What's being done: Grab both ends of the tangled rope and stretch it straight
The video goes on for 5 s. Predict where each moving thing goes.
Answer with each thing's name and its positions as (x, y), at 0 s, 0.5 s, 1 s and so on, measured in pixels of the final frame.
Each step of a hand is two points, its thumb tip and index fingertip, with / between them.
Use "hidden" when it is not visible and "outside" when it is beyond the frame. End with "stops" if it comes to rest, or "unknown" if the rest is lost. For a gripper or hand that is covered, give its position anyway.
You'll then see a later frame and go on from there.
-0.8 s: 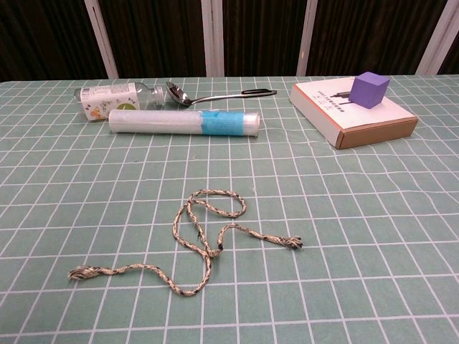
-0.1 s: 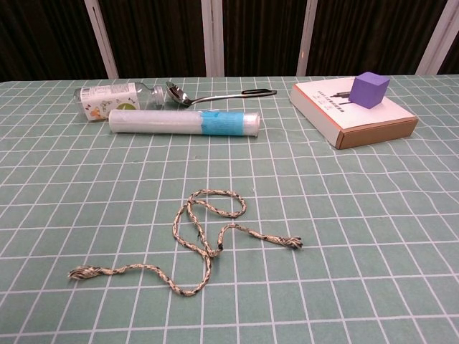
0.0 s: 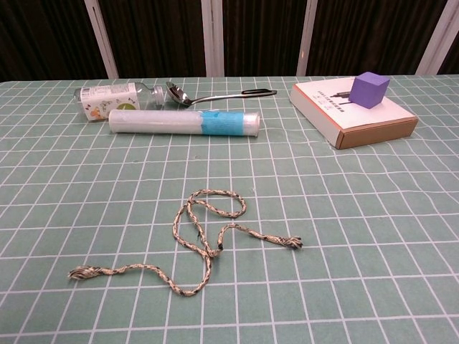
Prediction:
braided beige rope: (195, 242) (195, 242) (195, 242) (195, 242) (195, 242) (195, 242) (195, 242) (196, 241) (198, 237) (201, 233) (204, 230)
right robot hand: outside (458, 140)/(445, 111) (349, 181)/(338, 156) (282, 217)/(273, 195) (278, 238)/(272, 217) (272, 246)/(271, 230) (268, 246)/(273, 234) (271, 242)/(274, 235) (279, 224)/(283, 220) (294, 207)/(297, 203) (304, 196)/(307, 192)

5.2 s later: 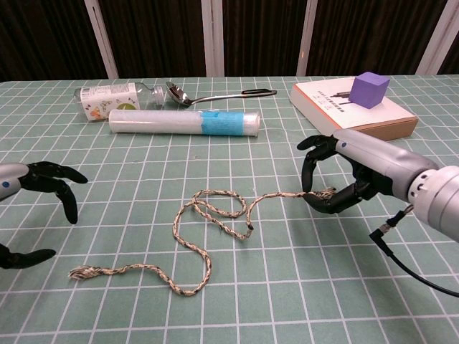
braided beige rope: (204, 230) (205, 230) (206, 229) (207, 229) (211, 228) (213, 217) (220, 189) (227, 179) (229, 172) (230, 172) (235, 197)
right robot hand: (304, 196)/(307, 191) (306, 196)/(309, 192) (308, 194)/(312, 190) (311, 196)/(315, 191) (313, 196)/(316, 191) (326, 180)/(329, 176) (388, 148)/(390, 144) (440, 138)/(443, 134) outside outside outside
left robot hand: (54, 252)/(74, 223) (88, 270)/(102, 245) (109, 273)/(118, 259) (114, 273)/(120, 265) (116, 270)/(120, 265) (104, 220)/(107, 216) (23, 157)/(28, 153) outside outside outside outside

